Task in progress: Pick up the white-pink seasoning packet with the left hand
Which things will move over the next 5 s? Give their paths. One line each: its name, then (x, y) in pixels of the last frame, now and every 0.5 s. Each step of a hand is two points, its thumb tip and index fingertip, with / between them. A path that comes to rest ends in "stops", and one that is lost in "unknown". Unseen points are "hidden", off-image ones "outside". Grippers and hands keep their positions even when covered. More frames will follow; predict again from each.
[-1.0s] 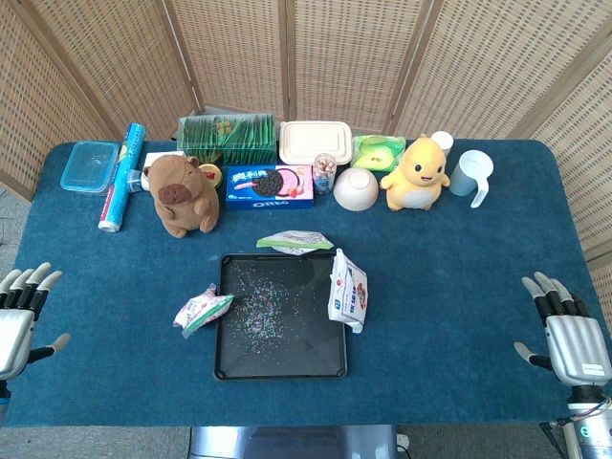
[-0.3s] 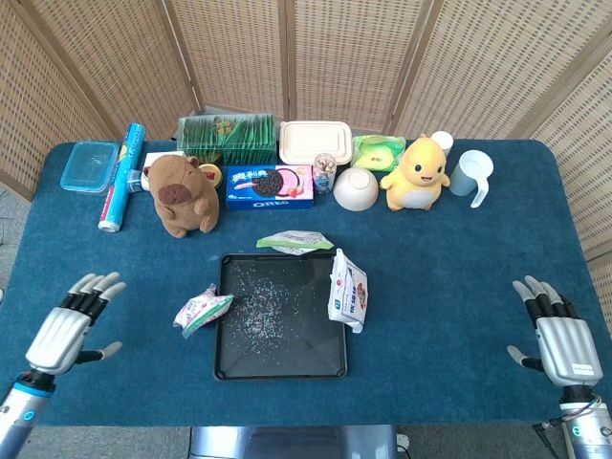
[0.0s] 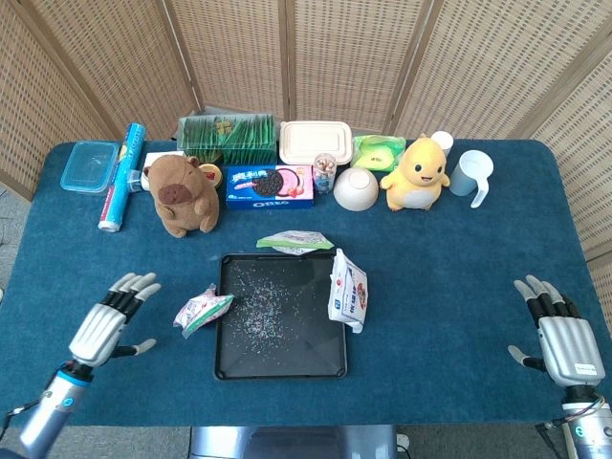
white-pink seasoning packet: (202, 311) (202, 311) (202, 311) (200, 311) (188, 308) (174, 302) (185, 298) (188, 290) (199, 290) (203, 297) (178, 286)
left robot hand: (155, 341)/(160, 286) (181, 335)/(185, 280) (196, 332)/(200, 275) (199, 327)/(204, 283) (183, 320)/(192, 289) (167, 310)/(179, 279) (178, 299)/(192, 274) (190, 284)/(207, 269) (202, 288)/(220, 273) (198, 296)/(212, 274) (173, 297)/(182, 268)
right robot hand: (510, 347)/(515, 281) (503, 352)/(507, 286) (487, 359)/(487, 293) (481, 362)/(480, 295) stops

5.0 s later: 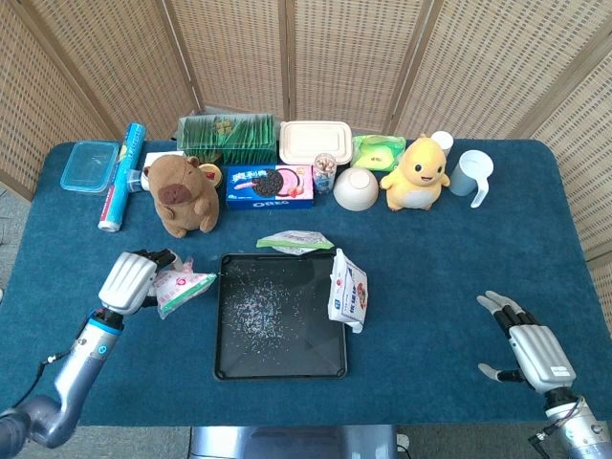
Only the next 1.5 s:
white-pink seasoning packet: (178, 286) (187, 297) (201, 307) (186, 320)
left robot hand: (173, 297)/(182, 268) (183, 312)/(190, 282) (199, 325)/(197, 264) (172, 338)/(169, 271)

